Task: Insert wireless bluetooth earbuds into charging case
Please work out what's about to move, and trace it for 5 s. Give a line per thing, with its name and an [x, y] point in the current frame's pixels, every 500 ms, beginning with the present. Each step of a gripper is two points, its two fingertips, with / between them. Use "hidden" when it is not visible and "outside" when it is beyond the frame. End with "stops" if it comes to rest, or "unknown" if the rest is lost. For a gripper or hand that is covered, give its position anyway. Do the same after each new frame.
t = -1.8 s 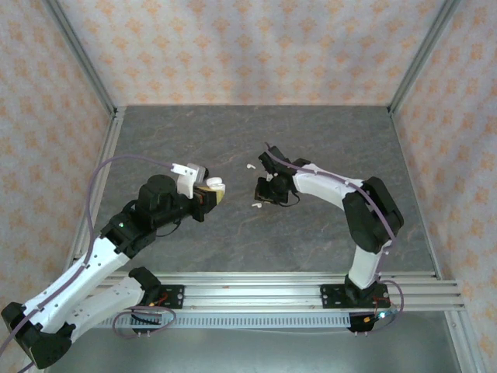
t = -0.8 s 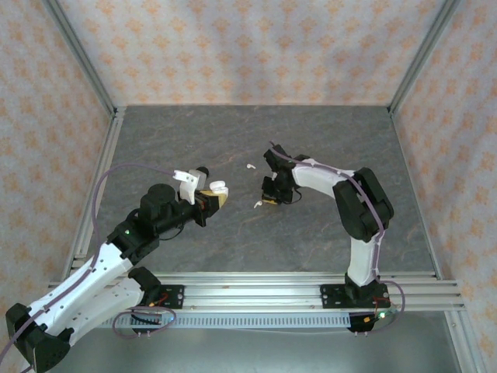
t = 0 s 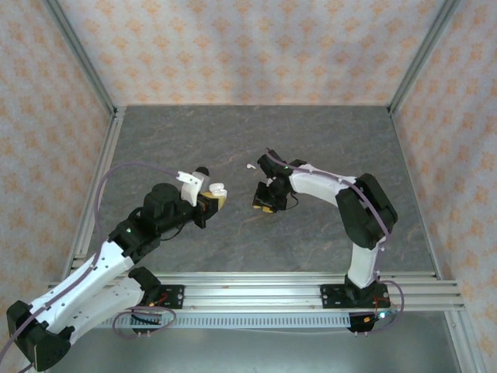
white charging case: [218, 190] [213, 192] [212, 192] [221, 195] [226, 196] stops
robot's left gripper: [219, 198]/[220, 199] [214, 199]/[216, 200] [213, 200]/[215, 200] [221, 202]/[222, 203] [226, 203]/[227, 204] stops
robot's right gripper: [255, 208]/[261, 209] [251, 205]/[257, 206] [253, 198]/[259, 198] [252, 195]/[258, 193] [253, 200]/[259, 199] [253, 202]/[259, 200] [253, 202]/[258, 200] [249, 198]/[257, 196] [251, 200]/[258, 198] [253, 201]/[258, 200] [255, 200]/[257, 200]

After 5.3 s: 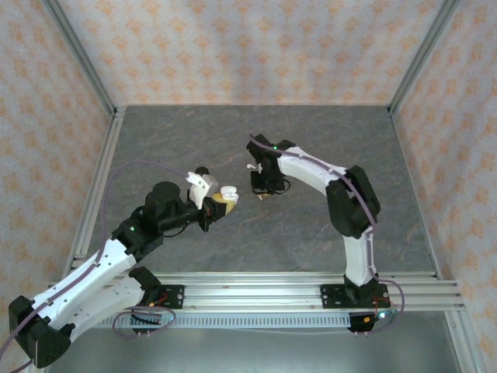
white charging case: [230, 194] [235, 172] [241, 154] [241, 145] [236, 141] stops
white earbud: [259, 197] hidden hidden hidden hidden [236, 143] [236, 145] [236, 146] [235, 145] hidden hidden
robot's left gripper: [230, 201]/[231, 203] [235, 180]/[236, 181] [242, 161]/[243, 163] [242, 151]/[244, 153] [238, 148]/[239, 149] [237, 147]/[238, 149] stops
robot's right gripper: [258, 195]/[260, 194] [257, 159]/[260, 158] [264, 127]/[266, 126] [248, 131]/[250, 130] [240, 136]/[243, 135] [236, 139]/[239, 138] [237, 142]/[239, 141] [238, 143]/[240, 142] [234, 142]/[237, 141] [232, 144]/[236, 143] [229, 145]/[236, 142]

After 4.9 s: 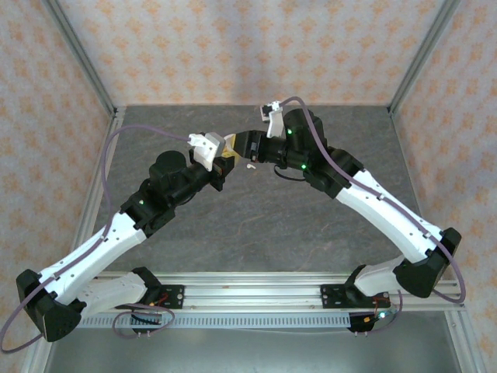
white charging case: [233, 143] [231, 142] [230, 141] [229, 139] [227, 138] [227, 139] [227, 139] [226, 140] [222, 150] [216, 167] [213, 179]
white earbud: hidden hidden hidden hidden [230, 138] hidden hidden hidden hidden [219, 172] [217, 179]
robot's left gripper: [234, 150]/[236, 151] [233, 149]/[235, 150] [232, 147]/[234, 149] [230, 144]/[232, 146] [229, 145]/[231, 146] [230, 145]/[231, 147] [230, 146]/[231, 147] [230, 146]/[231, 147] [222, 155]/[224, 157] [218, 176]/[220, 177] [213, 188]/[215, 190]
robot's right gripper: [230, 145]/[236, 143] [228, 144]/[236, 141] [228, 144]/[238, 141] [235, 141]/[242, 140] [231, 132]/[238, 131] [226, 141]/[233, 138] [222, 140]/[229, 137] [222, 141]/[229, 139] [239, 127]/[247, 125] [238, 149]/[245, 147] [237, 159]/[244, 157]

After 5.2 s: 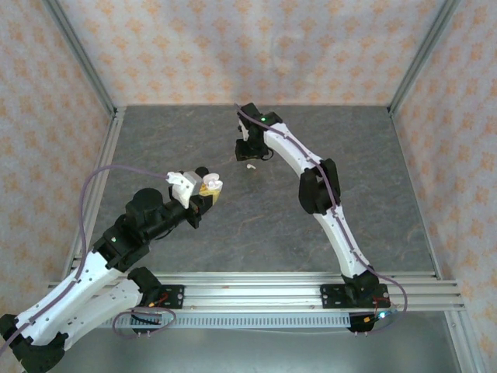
white charging case: [213, 182] [215, 183] [216, 183] [217, 184] [218, 184] [219, 184] [220, 185] [222, 184] [226, 175] [230, 166] [232, 161]
white earbud: [216, 183] [219, 183] [220, 184] [221, 184] [222, 185] [223, 185] [224, 186] [226, 185] [230, 176] [234, 167] [236, 162]
white earbud: [251, 166] [251, 166] [254, 172] [258, 178] [262, 184] [263, 184] [264, 185] [264, 185] hidden hidden hidden
robot's left gripper: [214, 190]/[215, 191] [216, 190]/[217, 191] [216, 192]/[217, 193] [217, 191]/[219, 193] [218, 191]/[220, 193] [218, 191]/[220, 193] [219, 192]/[221, 193] [222, 192]/[223, 193] [226, 185]/[228, 186] [231, 174]/[233, 175] [235, 163]/[236, 164]
robot's right gripper: [239, 161]/[246, 158] [242, 165]/[249, 163] [246, 168]/[251, 167] [256, 186]/[264, 185] [255, 184]/[263, 185] [254, 178]/[262, 177] [256, 185]/[263, 184] [258, 185]/[263, 184] [261, 177]/[265, 176] [263, 146]/[267, 144] [258, 134]/[262, 131]

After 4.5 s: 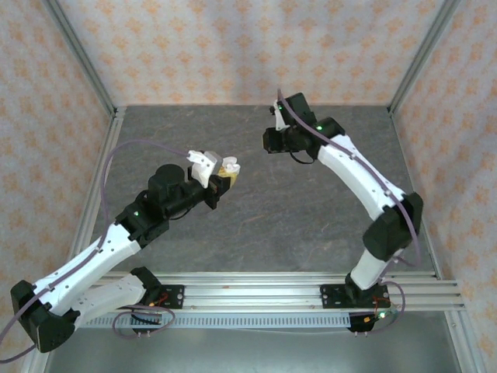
white charging case: [231, 166] [232, 160] [234, 155] [236, 150] stops
white earbud: [235, 166] [236, 162] [238, 157] [240, 153] hidden hidden hidden hidden hidden hidden hidden
robot's left gripper: [232, 173]/[233, 174] [235, 162]/[236, 164] [237, 158]/[239, 159] stops
robot's right gripper: [264, 144]/[267, 142] [257, 133]/[261, 130] [249, 136]/[252, 132] [240, 147]/[243, 142] [237, 151]/[240, 146] [238, 151]/[240, 146] [238, 151]/[241, 148] [240, 152]/[243, 149] [238, 152]/[241, 149] [239, 153]/[241, 150] [242, 148]/[244, 146]

